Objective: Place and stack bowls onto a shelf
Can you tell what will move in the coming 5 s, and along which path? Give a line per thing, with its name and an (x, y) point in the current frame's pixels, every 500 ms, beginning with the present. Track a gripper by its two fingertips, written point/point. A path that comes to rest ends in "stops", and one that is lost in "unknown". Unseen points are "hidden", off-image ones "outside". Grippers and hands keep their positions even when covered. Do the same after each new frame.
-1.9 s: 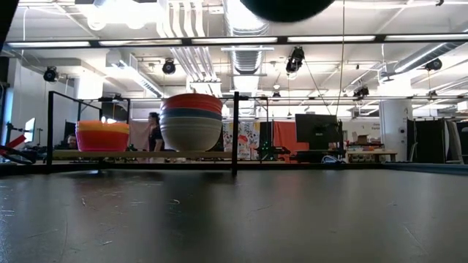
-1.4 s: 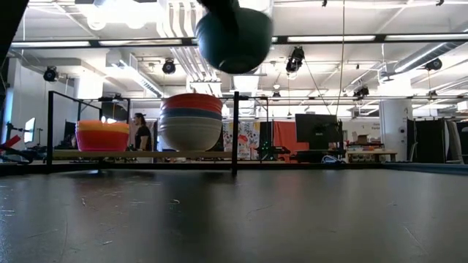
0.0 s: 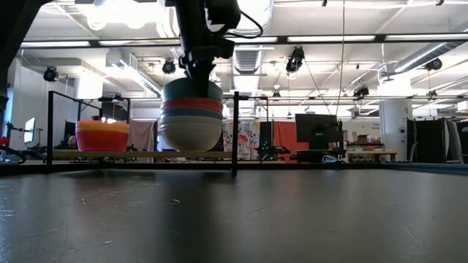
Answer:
green bowl: (192, 97) (190, 100) (191, 110) stops
left gripper: (203, 97)/(200, 96) (198, 99)/(196, 96) (197, 88)/(194, 89) (209, 56)/(206, 58) (198, 34)/(195, 38) (172, 6)/(167, 2) (144, 9)/(144, 0) (135, 30)/(138, 17) (134, 58)/(138, 46) (133, 86)/(138, 76) (124, 122)/(128, 112)
right gripper: outside outside outside outside (359, 30)/(363, 33) (355, 30)/(360, 34) (369, 44)/(359, 59) (372, 65)/(361, 80) (368, 74)/(363, 84) (364, 83)/(365, 88) (363, 85)/(365, 88)

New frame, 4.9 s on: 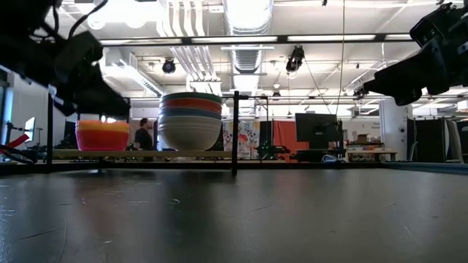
left gripper: (127, 118)/(130, 108) (115, 135)/(121, 128) (114, 127)/(122, 121) (116, 116)/(123, 107) (117, 102)/(122, 92) (113, 84)/(117, 74) stops

